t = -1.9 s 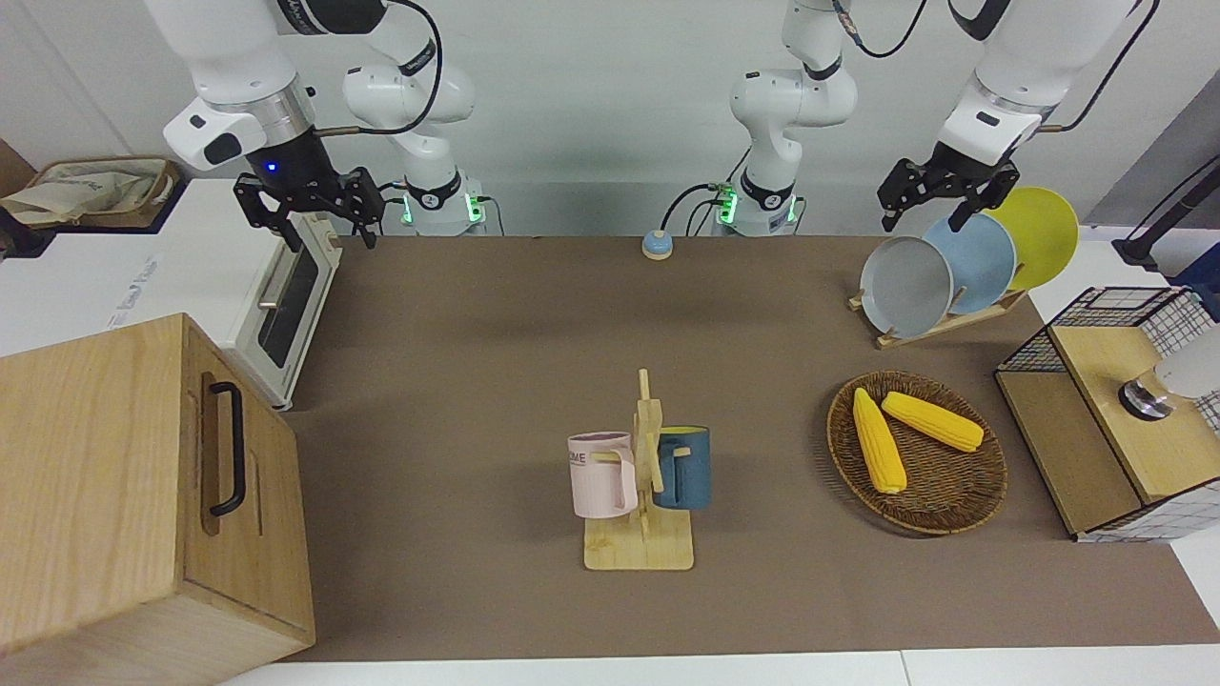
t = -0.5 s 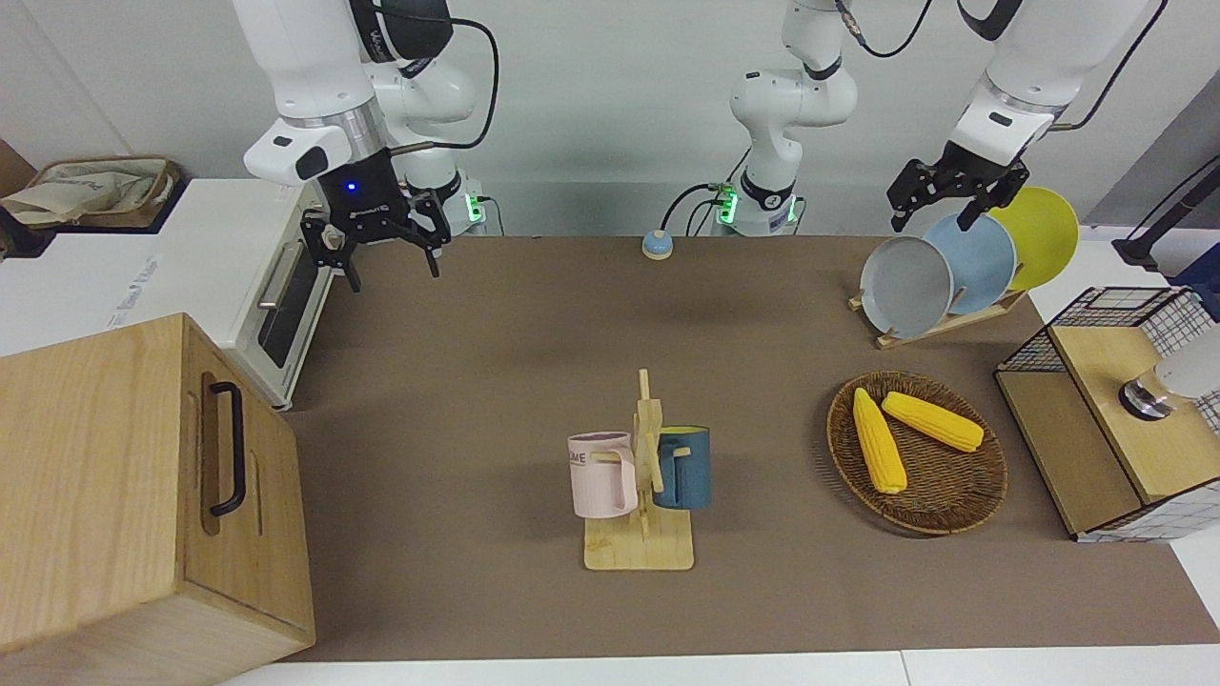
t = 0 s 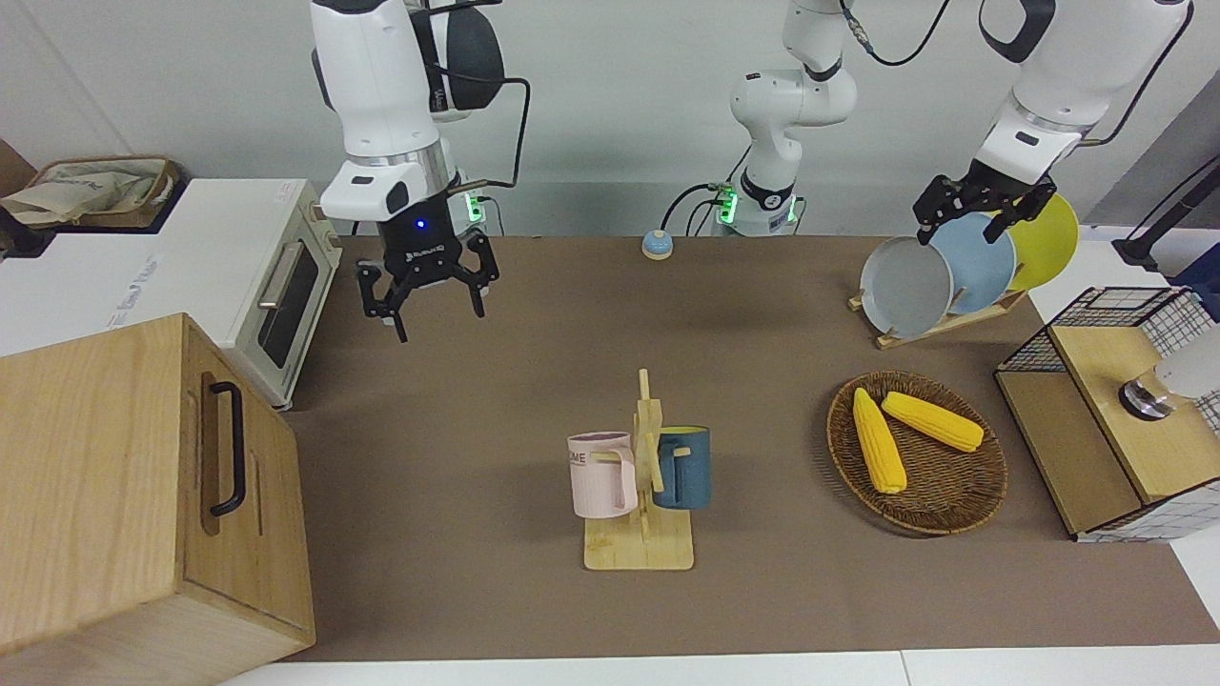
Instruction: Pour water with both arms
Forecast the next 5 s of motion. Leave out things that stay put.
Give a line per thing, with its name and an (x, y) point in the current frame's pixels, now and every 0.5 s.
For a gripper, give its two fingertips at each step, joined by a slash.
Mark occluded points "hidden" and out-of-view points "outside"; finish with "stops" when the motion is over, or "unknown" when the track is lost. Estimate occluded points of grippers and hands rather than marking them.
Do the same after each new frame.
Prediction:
left gripper: (402, 341)/(480, 316) (440, 377)/(513, 348) (477, 413)/(546, 380) (511, 444)/(574, 408) (531, 455)/(583, 421) (550, 465)/(592, 434) (565, 470)/(591, 444) (572, 471)/(585, 452) (573, 471)/(581, 457) stops
right gripper: (923, 242)/(991, 240) (974, 244)/(1042, 247) (1026, 246)/(1092, 254) (1073, 252)/(1138, 263) (1101, 271)/(1165, 282) (1129, 291)/(1192, 301) (1145, 322)/(1204, 326) (1151, 349)/(1206, 352) (1151, 363)/(1205, 369) (1150, 372)/(1203, 380) (1154, 378)/(1202, 387)

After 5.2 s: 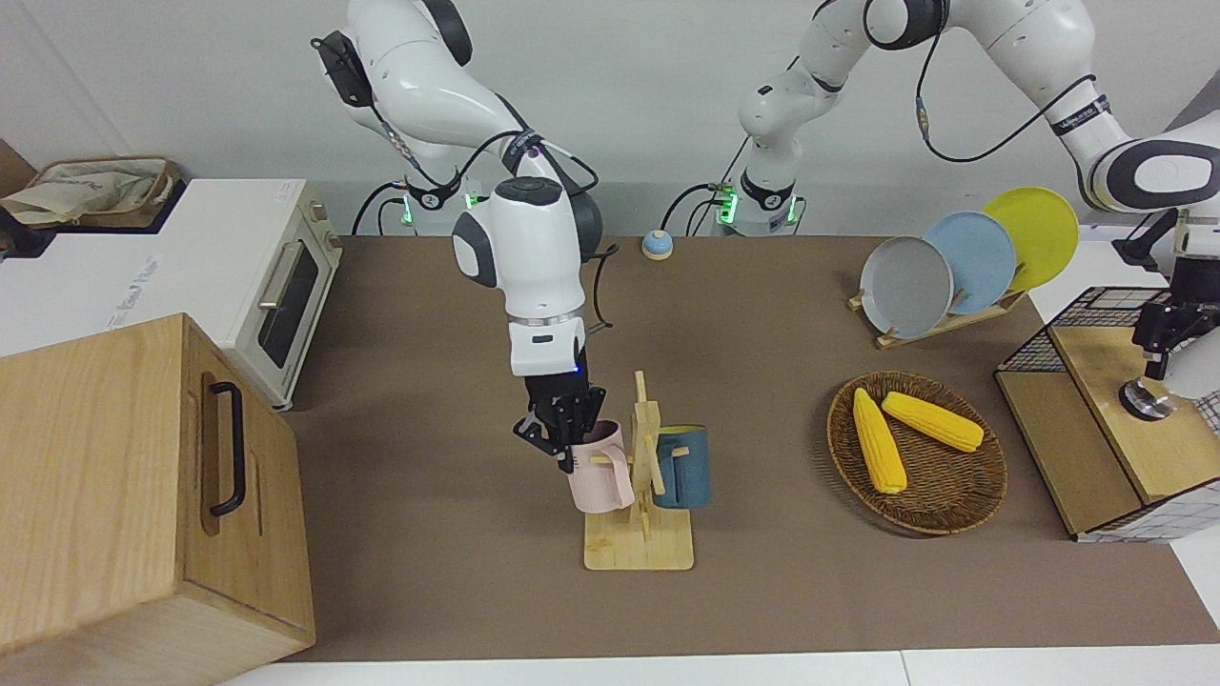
pink mug: (600, 467) (600, 465) (597, 465) (596, 465) (592, 464) (584, 460) (564, 455) (530, 454) (478, 447) (452, 420) (488, 373)
white bottle with silver cap: (1182, 375) (1182, 375) (1182, 375) (1182, 375) (1182, 375) (1184, 375) (1191, 372) (1195, 361) (1198, 334) (1198, 304) (1185, 269)
left gripper: (568, 471)/(576, 459) (568, 471)/(576, 459) (564, 473)/(574, 459) (564, 472)/(573, 459) (560, 470)/(569, 457) (551, 465)/(561, 454) (530, 459)/(540, 447) (494, 457)/(503, 446) (441, 450)/(452, 439) (415, 421)/(427, 410) (453, 368)/(466, 359)
right gripper: (1155, 379)/(1201, 389) (1164, 385)/(1194, 378) (1167, 385)/(1191, 373) (1167, 385)/(1191, 373) (1167, 385)/(1191, 373) (1169, 385)/(1194, 373) (1180, 381)/(1205, 370) (1186, 370)/(1211, 359) (1193, 345)/(1215, 333) (1195, 317)/(1214, 304) (1176, 279)/(1201, 267)

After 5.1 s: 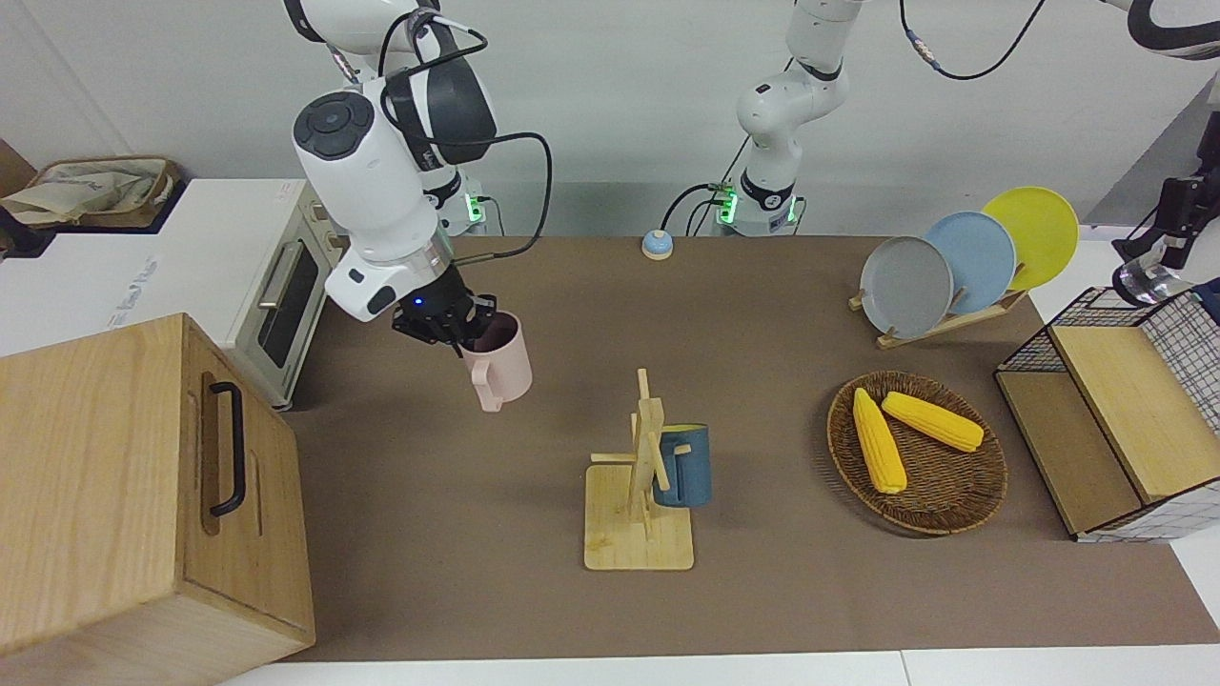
pink mug: (498, 360) (601, 314) (674, 296) (708, 309) (729, 331) (746, 348) (752, 356) stops
white bottle with silver cap: (1182, 259) (1103, 232) (1038, 224) (981, 232) (925, 245) (880, 254) (867, 255) (868, 256) (857, 260) (834, 261) (812, 262)
left gripper: (463, 354)/(477, 345) (567, 307)/(580, 301) (644, 287)/(658, 282) (683, 300)/(695, 295) (709, 322)/(721, 317) (730, 341)/(741, 335) (737, 348)/(748, 342) (727, 347)/(756, 345) (692, 346)/(745, 350) (639, 353)/(696, 353) (587, 360)/(647, 356)
right gripper: (1170, 269)/(1197, 257) (1067, 253)/(1100, 240) (1001, 244)/(1036, 232) (946, 250)/(983, 240) (892, 261)/(931, 253) (848, 269)/(888, 262) (835, 270)/(877, 264) (836, 270)/(878, 265) (827, 272)/(869, 268) (806, 270)/(848, 268) (785, 268)/(827, 267)

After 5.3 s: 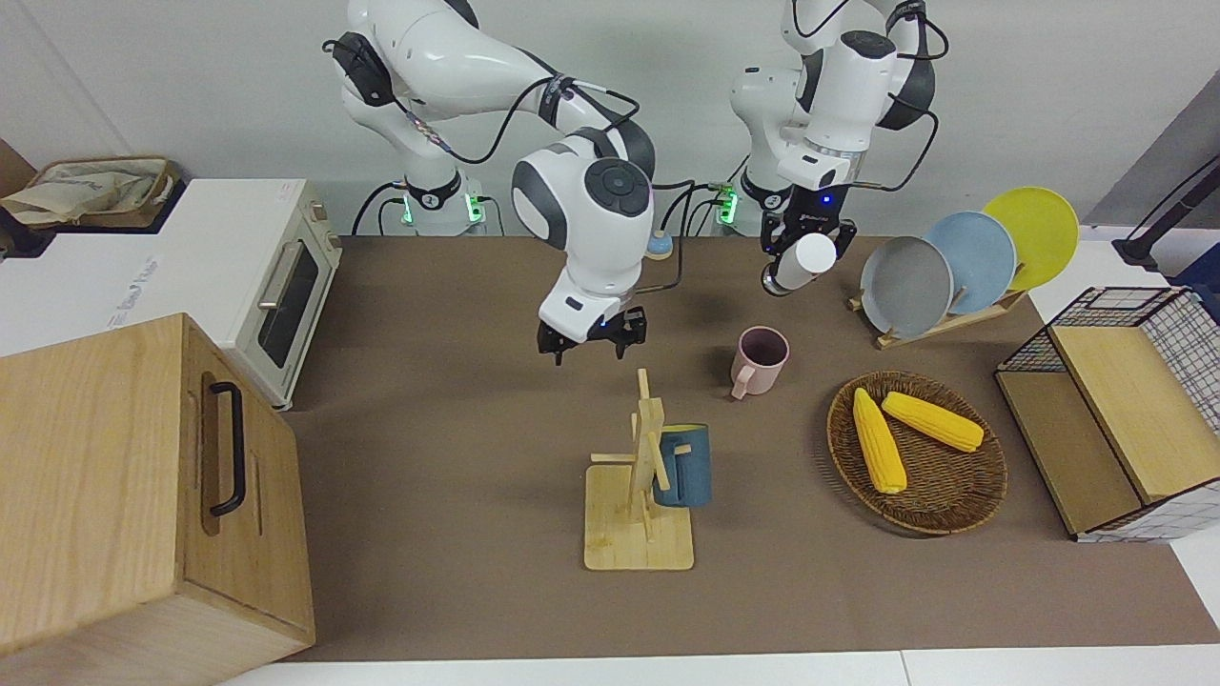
white bottle with silver cap: (801, 263) (783, 274) (778, 286) (776, 294) stops
left gripper: (559, 364)/(621, 358) (412, 382)/(484, 367) (329, 358)/(406, 349) (286, 314)/(366, 310) (283, 290)/(362, 287) (289, 272)/(367, 270) stops
right gripper: (774, 267)/(816, 267) (756, 278)/(800, 278) (752, 288)/(797, 288) stops

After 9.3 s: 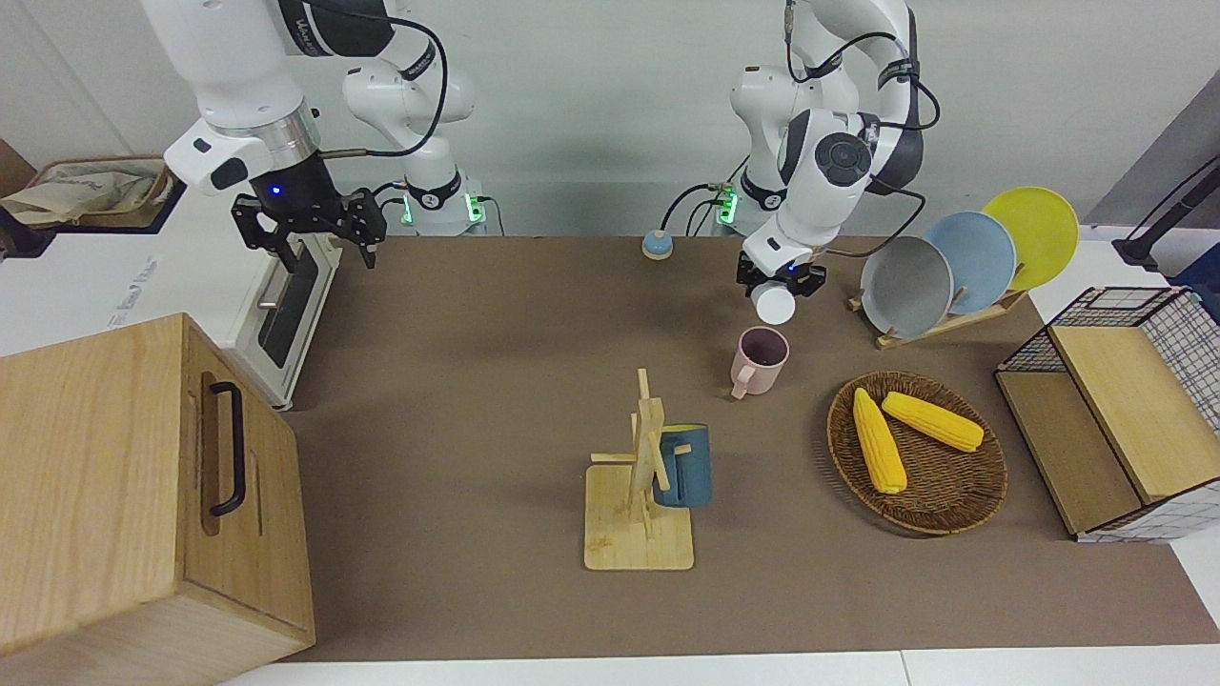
white bottle with silver cap: (772, 299) (788, 289) (810, 285) (845, 282) (904, 272) (979, 262) (1069, 270) (1150, 295) (1192, 310) (1206, 334) (1191, 364)
right gripper: (747, 293)/(797, 297) (762, 289)/(808, 292) (782, 292)/(827, 292) (813, 297)/(858, 292) (871, 290)/(913, 280) (945, 285)/(984, 271) (1033, 296)/(1070, 278) (1135, 310)/(1163, 293) (1188, 321)/(1208, 307) (1200, 345)/(1217, 332) (1181, 372)/(1205, 360)

